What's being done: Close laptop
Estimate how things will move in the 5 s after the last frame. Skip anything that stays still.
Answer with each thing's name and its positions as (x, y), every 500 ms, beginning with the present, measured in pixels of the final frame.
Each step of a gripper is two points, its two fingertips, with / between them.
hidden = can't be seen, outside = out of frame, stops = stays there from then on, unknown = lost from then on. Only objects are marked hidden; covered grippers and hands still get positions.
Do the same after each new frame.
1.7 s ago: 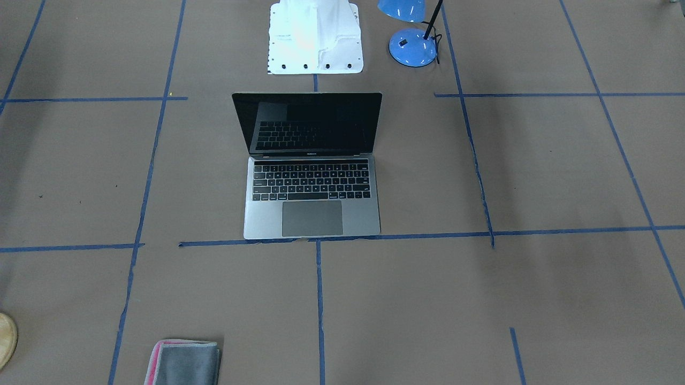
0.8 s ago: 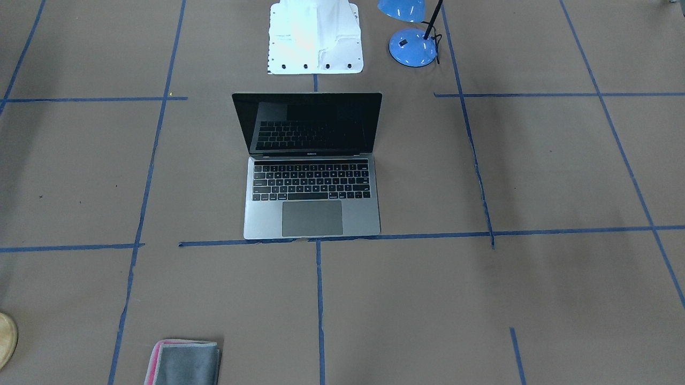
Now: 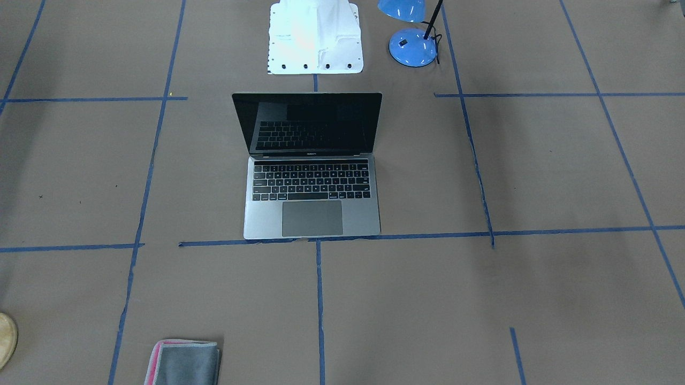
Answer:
silver laptop: (309, 165) (309, 165) (309, 165) (309, 165) (309, 165) (309, 165) (309, 165) (309, 165) (309, 165) (310, 171) (310, 178)
robot's left gripper: outside outside outside/(648, 107) (553, 93)/(514, 92) (453, 72)/(426, 71) (394, 52)/(394, 52) (363, 46)/(363, 46) (353, 62)/(353, 62) (347, 80)/(347, 80) (349, 88)/(349, 88) (357, 102)/(357, 102)
robot's right gripper: outside outside outside outside (45, 106)/(11, 112) (139, 85)/(139, 85) (222, 54)/(222, 54) (254, 52)/(254, 52) (260, 70)/(260, 70) (265, 87)/(265, 87) (267, 113)/(267, 113)

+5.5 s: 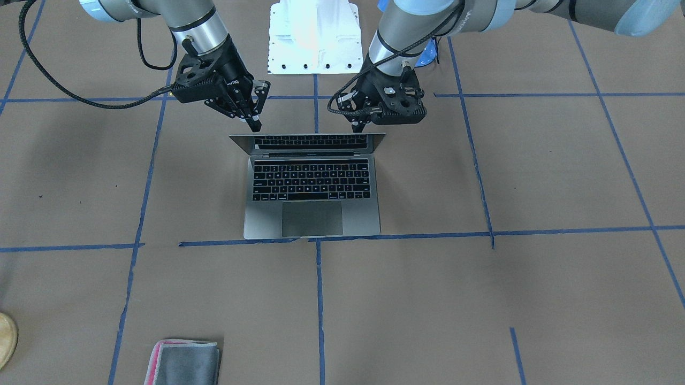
robot's left gripper: (356, 130)/(356, 130) (360, 159)/(359, 159) (361, 176)/(360, 176) (360, 196)/(359, 196) (362, 211)/(362, 211) (365, 219)/(365, 219) (366, 221)/(366, 221) (403, 225)/(390, 227) (515, 217)/(478, 217) (634, 198)/(595, 192) outside
robot's right gripper: (261, 133)/(261, 133) (264, 160)/(264, 160) (265, 194)/(265, 194) (271, 214)/(271, 214) (265, 220)/(265, 220) (259, 222)/(259, 222) (257, 222)/(257, 222) (238, 210)/(231, 211) (174, 178)/(136, 181) (49, 149)/outside outside

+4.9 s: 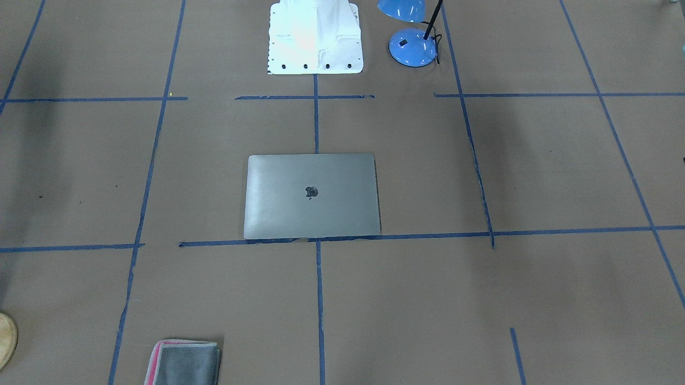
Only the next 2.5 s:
robot's left gripper: outside/(683, 165) outside outside stops

